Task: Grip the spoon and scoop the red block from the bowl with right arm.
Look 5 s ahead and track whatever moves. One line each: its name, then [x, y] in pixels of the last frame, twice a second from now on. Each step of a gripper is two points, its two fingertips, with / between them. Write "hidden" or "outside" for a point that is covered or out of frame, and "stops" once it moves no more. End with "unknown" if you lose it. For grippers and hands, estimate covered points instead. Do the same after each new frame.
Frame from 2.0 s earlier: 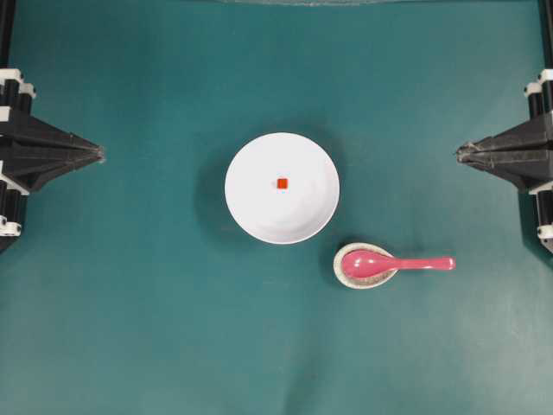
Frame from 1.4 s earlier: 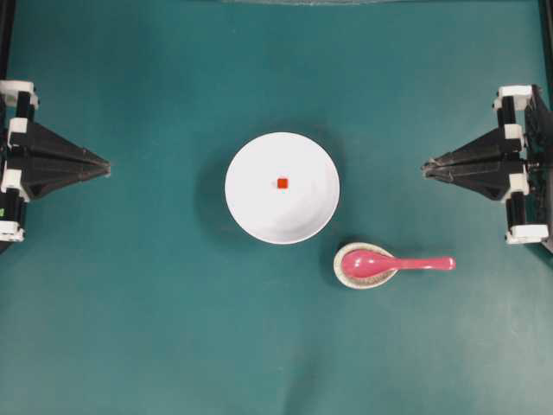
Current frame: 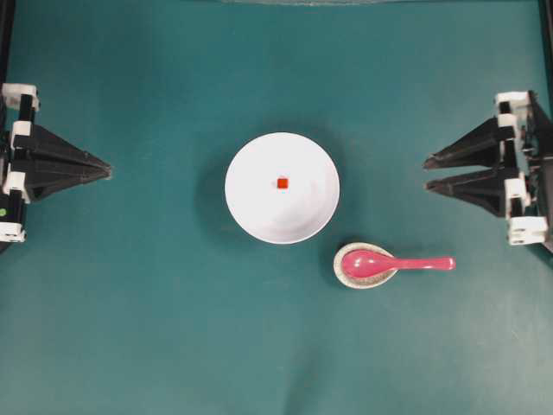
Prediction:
pink spoon: [393, 264] [393, 264] [393, 264] [393, 264] [393, 264] [392, 264] [392, 264] [392, 264] [391, 264] [391, 263] [382, 218]
robot's right gripper: [432, 198]/[430, 151] [420, 239]/[418, 196] [417, 264]/[411, 222] [409, 284]/[405, 243] [408, 284]/[404, 243] [411, 283]/[407, 242] [411, 281]/[408, 243] [411, 278]/[408, 246] [411, 277]/[408, 247] [411, 275]/[408, 244] [404, 239]/[402, 206]

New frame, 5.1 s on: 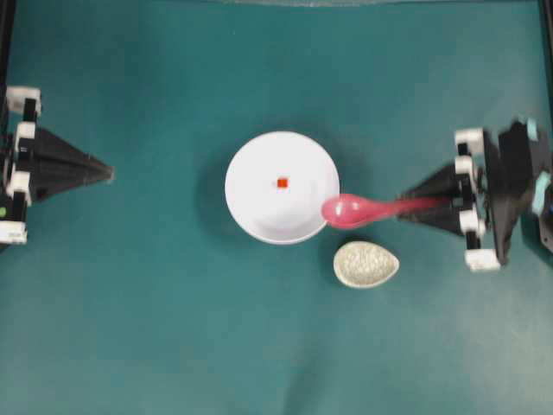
pink spoon: [380, 208] [367, 180] [344, 173] [325, 168] [327, 172] [329, 174] [315, 175] [296, 179] [288, 185] [284, 183] [281, 180]
small red block: [283, 183] [283, 183] [283, 183] [283, 183] [283, 183] [283, 183] [274, 186] [257, 188] [248, 185] [245, 184] [243, 183]
robot's right gripper: [401, 226]/[400, 192] [390, 193]/[391, 159] [350, 162]/[357, 132] [333, 176]/[338, 147] [333, 180]/[338, 152] [334, 181]/[339, 152] [318, 180]/[322, 152] [299, 192]/[303, 163] [290, 192]/[294, 163] [286, 191]/[291, 162] [282, 186]/[287, 156]

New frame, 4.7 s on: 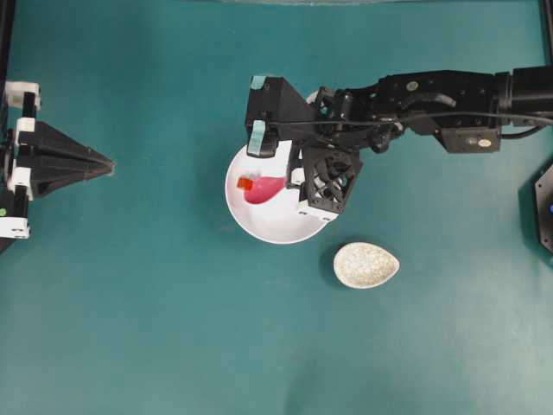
pink spoon: [283, 182] [279, 178] [276, 172] [274, 166] [279, 161] [288, 159] [316, 169] [348, 183] [394, 221] [392, 241] [394, 249]
small red block: [245, 183] [243, 182] [240, 181] [238, 178] [271, 188] [304, 199] [288, 195] [274, 191] stops
robot's right gripper: [286, 190]/[290, 161] [281, 185]/[285, 156] [280, 181]/[285, 151] [270, 175]/[277, 146] [285, 170]/[294, 142] [286, 168]/[295, 140] [325, 174]/[330, 157] [370, 189]/[374, 172] [420, 236]/[423, 219] [410, 249]/[414, 234] [411, 259]/[415, 242]

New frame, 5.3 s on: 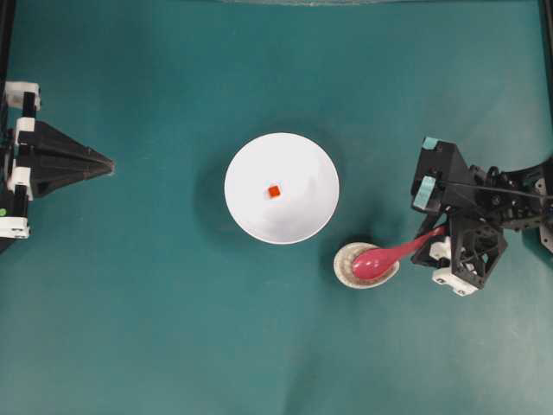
pink spoon: [395, 254] [380, 268] [392, 264] stops
robot's right gripper: [412, 270]/[421, 231] [414, 267]/[419, 217] [409, 280]/[407, 227] [408, 267]/[406, 219] [418, 284]/[412, 234] [417, 285]/[410, 234] [416, 287]/[410, 236] [417, 291]/[411, 241] [413, 285]/[409, 240] [411, 280]/[408, 246] [409, 279]/[407, 249]

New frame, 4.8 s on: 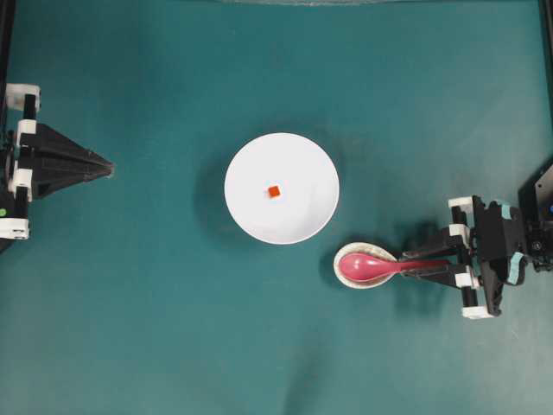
pink spoon: [390, 266] [393, 267] [389, 245] [373, 208] [353, 188] [326, 194] [321, 188] [306, 182] [290, 181] [279, 181] [278, 176]
small red block: [274, 191] [274, 191] [274, 191] [274, 191] [274, 191] [274, 191] [274, 191] [263, 192] [248, 191] [239, 188] [239, 182]
robot's right gripper: [409, 279]/[406, 249] [413, 279]/[410, 248] [409, 258]/[407, 226] [392, 209]/[392, 176] [369, 195]/[369, 163] [328, 203]/[326, 172] [326, 195]/[325, 165] [310, 190]/[309, 160] [292, 187]/[292, 157] [277, 188]/[278, 157] [281, 186]/[283, 155]

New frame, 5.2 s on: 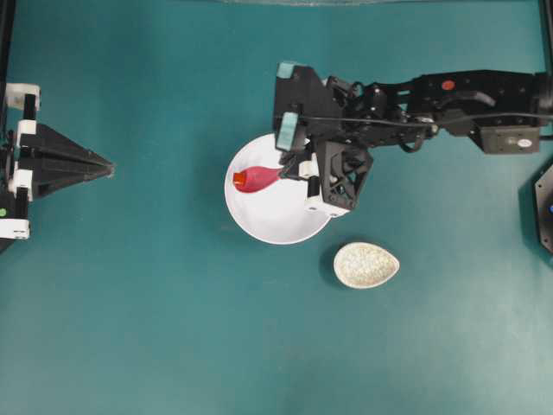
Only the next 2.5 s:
pink spoon: [279, 174] [291, 169] [302, 164] [311, 160] stops
small red block: [239, 179] [249, 171] [259, 163] [266, 158] stops
robot's right gripper: [281, 181]/[284, 150] [292, 172]/[297, 139] [315, 175]/[319, 141] [332, 171]/[335, 135] stops

